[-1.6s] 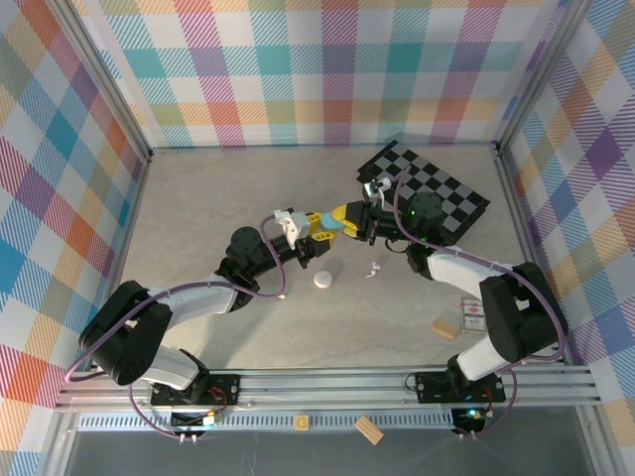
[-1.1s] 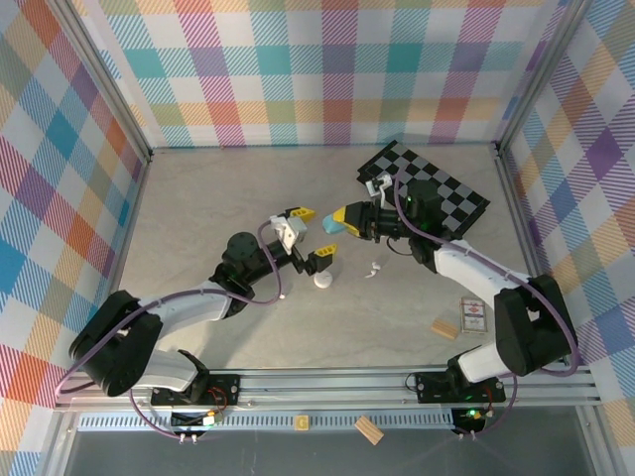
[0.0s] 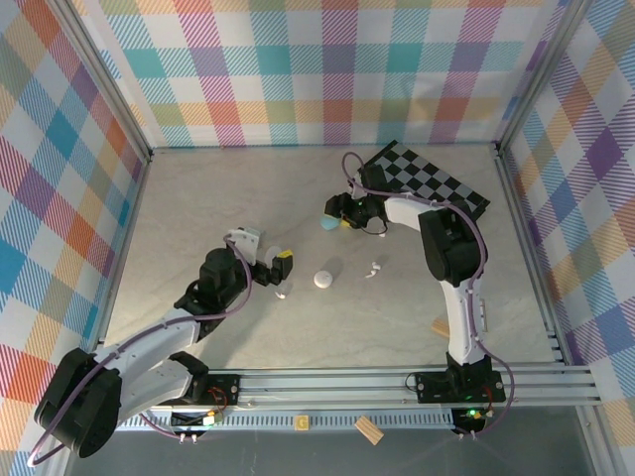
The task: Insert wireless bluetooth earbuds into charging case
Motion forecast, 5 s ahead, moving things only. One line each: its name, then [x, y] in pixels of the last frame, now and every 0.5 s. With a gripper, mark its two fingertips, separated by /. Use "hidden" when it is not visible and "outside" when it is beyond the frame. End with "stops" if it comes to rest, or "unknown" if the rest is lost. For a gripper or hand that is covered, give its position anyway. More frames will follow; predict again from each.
white oval charging case: [274, 256] [274, 256] [276, 254] [280, 248] [284, 243] [293, 241] [309, 242] [324, 244] [329, 228] [333, 212] [327, 216]
robot's left gripper: [259, 235]/[290, 251] [252, 230]/[284, 242] [262, 242]/[284, 253] [266, 251]/[281, 258] [270, 251]/[282, 257] [297, 240]/[306, 248] [321, 240]/[328, 252] [321, 242]/[328, 255] [311, 230]/[329, 259] [322, 214]/[337, 241] [336, 212]/[345, 232]
robot's right gripper: [327, 208]/[339, 214] [339, 198]/[358, 203] [347, 212]/[366, 217] [349, 212]/[368, 217] [351, 207]/[368, 213] [341, 219]/[354, 226] [326, 235]/[338, 243] [326, 242]/[331, 245] [335, 228]/[337, 231] [342, 207]/[341, 210] [338, 209]/[336, 213]

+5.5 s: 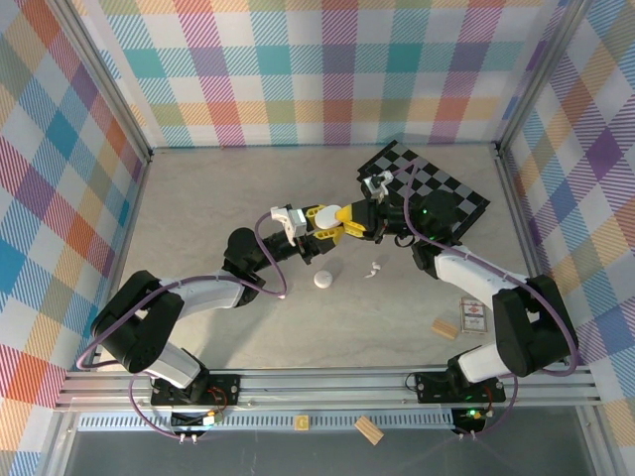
white oval charging case: [328, 216] [330, 224] [332, 236] [333, 249] [332, 250] [330, 252] [325, 253] [321, 251] stops
robot's left gripper: [338, 214]/[344, 228] [341, 219]/[346, 233] [340, 236]/[343, 250] [343, 252]/[344, 266] [342, 252]/[342, 266] [341, 255]/[342, 269] [335, 255]/[335, 269] [328, 253]/[330, 267] stops
robot's right gripper: [338, 210]/[337, 213] [339, 209]/[338, 219] [349, 217]/[363, 206] [338, 259]/[349, 223] [336, 249]/[349, 216] [336, 229]/[354, 198] [358, 204]/[381, 185] [377, 216]/[398, 224] [376, 227]/[395, 236] [378, 242]/[396, 251] [367, 255]/[384, 265]

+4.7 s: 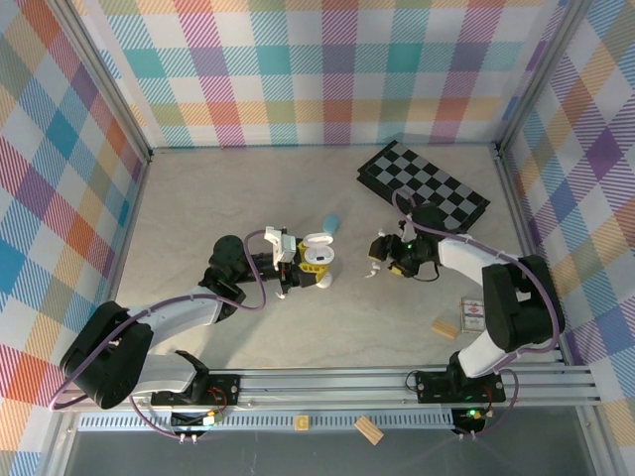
robot's right gripper: [373, 251]/[390, 261] [366, 257]/[382, 267] [362, 245]/[378, 254] [365, 249]/[379, 257] [365, 250]/[374, 255] [364, 250]/[370, 253] [363, 251]/[368, 254] [364, 251]/[367, 253] [373, 244]/[377, 245] [383, 249]/[386, 250] [382, 250]/[385, 252]

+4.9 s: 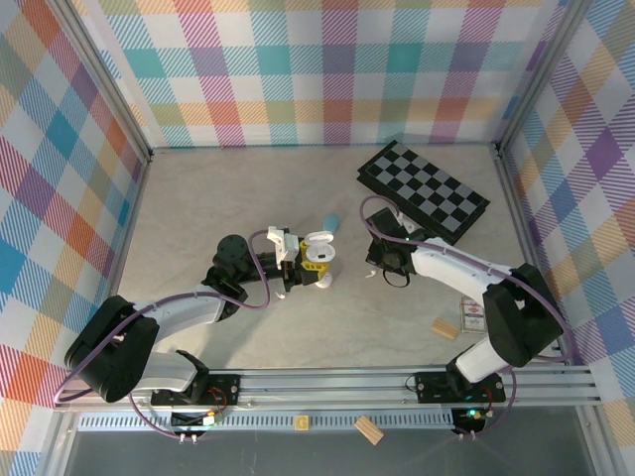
white earbud: hidden hidden hidden [377, 272] [376, 271] [376, 270] [376, 269] [369, 266] [352, 259] [335, 251] [324, 247]
robot's right gripper: [383, 250]/[386, 251] [381, 254]/[384, 255] [379, 256]/[382, 258] [379, 260]/[383, 261] [377, 260]/[383, 261] [374, 260]/[382, 261] [374, 258]/[380, 259] [375, 249]/[380, 249] [364, 233]/[367, 232] [344, 233]/[346, 231] [331, 231]/[333, 230]

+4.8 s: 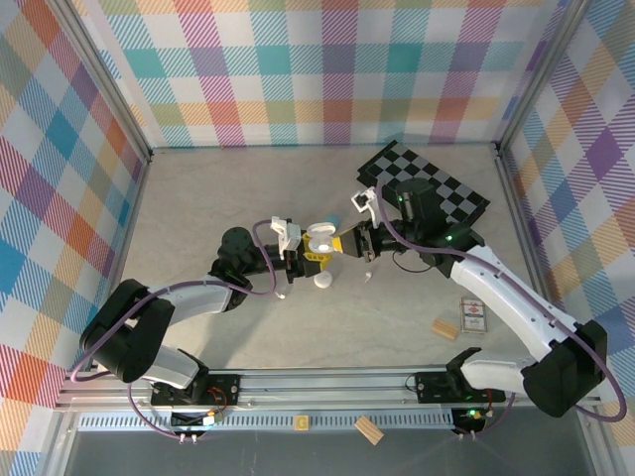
white earbud: [324, 247] [323, 247] [322, 247] [320, 247] [318, 249] [316, 250] [315, 252] stops
robot's left gripper: [331, 243]/[332, 256] [330, 243]/[332, 255] [329, 242]/[331, 255] [329, 242]/[331, 254] [324, 243]/[327, 256] [321, 246]/[324, 259] stops
robot's right gripper: [335, 235]/[336, 233] [329, 227]/[330, 225] [328, 232]/[331, 229] [332, 230]/[337, 225] [374, 219]/[391, 220] [373, 224]/[391, 228] [367, 223]/[382, 224] [365, 224]/[380, 223] [371, 226]/[387, 233] [367, 225]/[379, 232] [365, 218]/[375, 223]

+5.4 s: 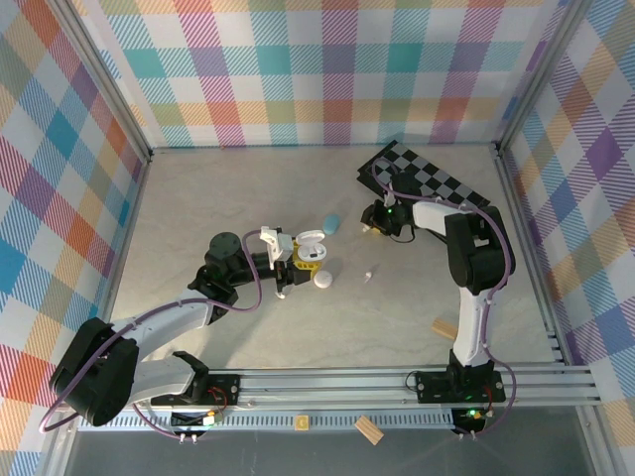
white oval charging case: [312, 248] [312, 248] [312, 248] [312, 248] [312, 247] [314, 240] [319, 231] stops
white earbud: [313, 255] [313, 255] [313, 255] [313, 255] [313, 254] [316, 246] [322, 236] [322, 235] [321, 234] hidden hidden
white earbud: [366, 228] [365, 228] [365, 228] [364, 230] [364, 233] [367, 224] [352, 229] hidden hidden hidden hidden
robot's left gripper: [318, 249]/[321, 262] [318, 250]/[321, 263] [318, 250]/[321, 263] [318, 250]/[321, 263] [318, 249]/[321, 262] [319, 241]/[324, 253] [324, 231]/[329, 242] stops
robot's right gripper: [365, 217]/[373, 221] [367, 218]/[371, 220] [365, 219]/[371, 221] [365, 219]/[370, 221] [365, 225]/[369, 226] [371, 210]/[376, 210] [350, 213]/[355, 212] [323, 213]/[328, 212] [313, 215]/[318, 214] stops

